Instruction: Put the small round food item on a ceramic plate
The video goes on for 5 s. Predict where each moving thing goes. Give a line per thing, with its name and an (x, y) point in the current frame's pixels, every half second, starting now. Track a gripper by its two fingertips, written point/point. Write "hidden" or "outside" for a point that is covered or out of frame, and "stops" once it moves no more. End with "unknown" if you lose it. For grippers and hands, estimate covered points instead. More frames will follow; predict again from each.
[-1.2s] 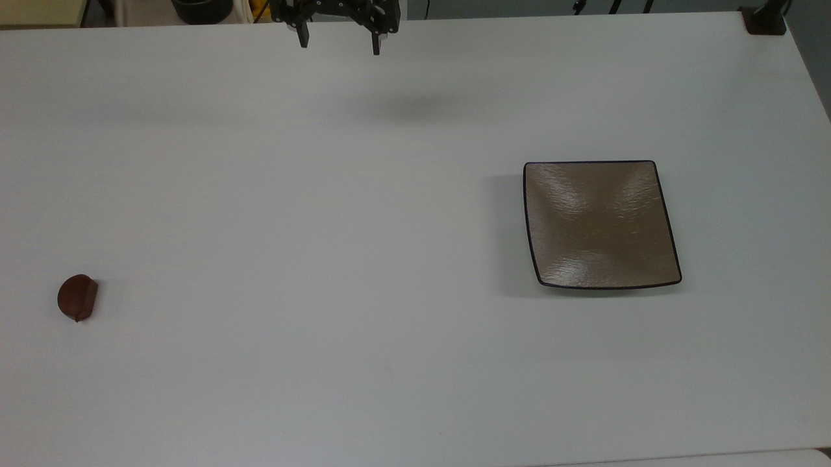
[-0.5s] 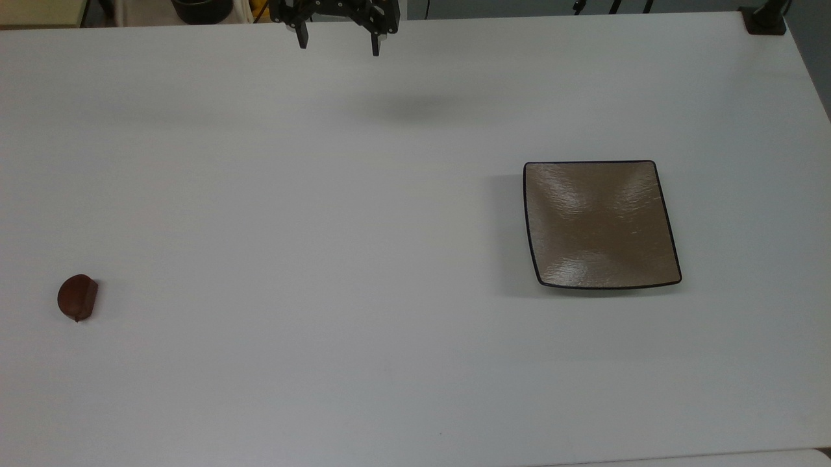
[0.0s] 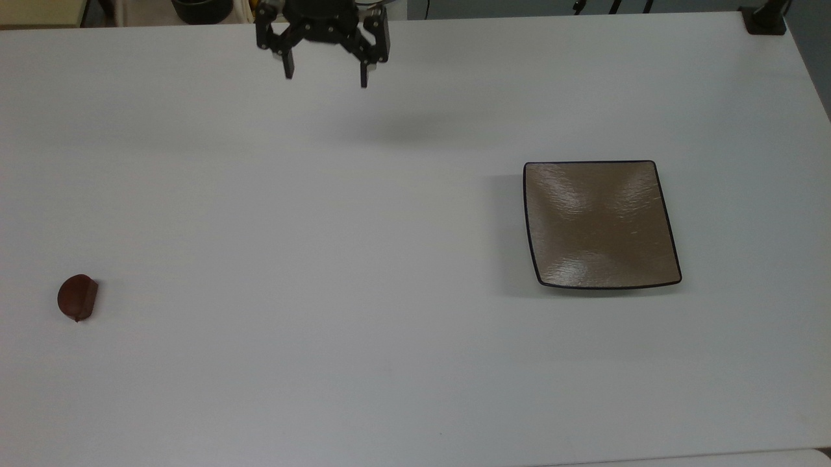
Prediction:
small reddish-brown chestnut: (78, 297) (78, 297) (78, 297) (78, 297) (78, 297) (78, 297) (68, 299) (101, 289) (231, 253) (384, 229) (495, 225)
gripper: (291, 78)/(359, 86) (213, 128)/(284, 140) (117, 204)/(183, 220) (62, 246)/(127, 266) (37, 272)/(99, 293) (40, 286)/(99, 304) (57, 298)/(78, 304) (59, 297)/(67, 300) (224, 251)/(232, 253) (373, 228)/(380, 230) (506, 219)/(514, 220)

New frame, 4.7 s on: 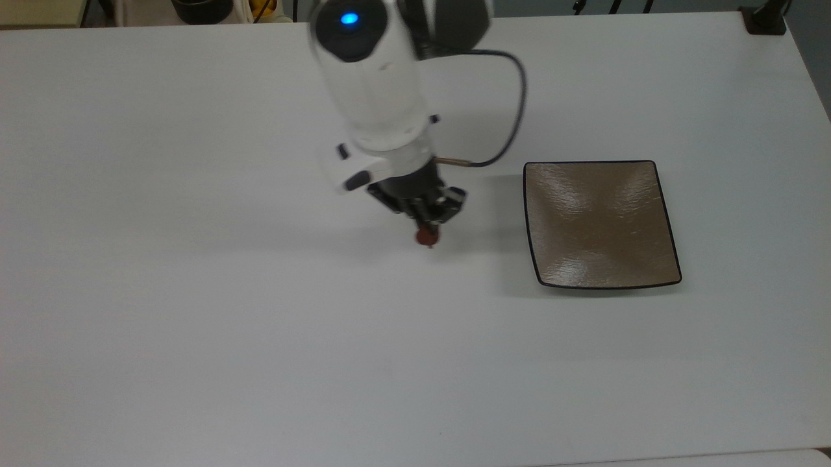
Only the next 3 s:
small reddish-brown chestnut: (427, 227) (526, 224) (584, 225) (595, 228) stops
gripper: (420, 227)/(428, 228) (534, 218)/(544, 219) (565, 221)/(604, 222) (553, 217)/(616, 219) (517, 167)/(581, 171) (417, 105)/(479, 108) (365, 48)/(430, 53)

